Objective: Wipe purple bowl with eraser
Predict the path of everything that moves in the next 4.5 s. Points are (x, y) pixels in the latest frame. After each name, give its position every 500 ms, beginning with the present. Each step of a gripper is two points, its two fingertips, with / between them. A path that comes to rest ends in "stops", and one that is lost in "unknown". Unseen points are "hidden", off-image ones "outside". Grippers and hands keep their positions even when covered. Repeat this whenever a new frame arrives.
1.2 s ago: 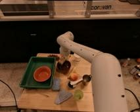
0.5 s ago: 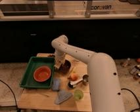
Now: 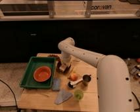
block eraser: (63, 70) (64, 67) (61, 65) (58, 67) (60, 70) (65, 68) (62, 65) (59, 66) (58, 68) (64, 69)
robot gripper: (61, 68)/(64, 70) (62, 65)/(66, 67) (59, 64)/(63, 65) (56, 66)/(59, 67) (58, 68)/(62, 70) (63, 66)/(66, 68) (61, 63)/(64, 65) (57, 64)/(61, 66) (57, 67)/(60, 68) (62, 67)/(66, 69)

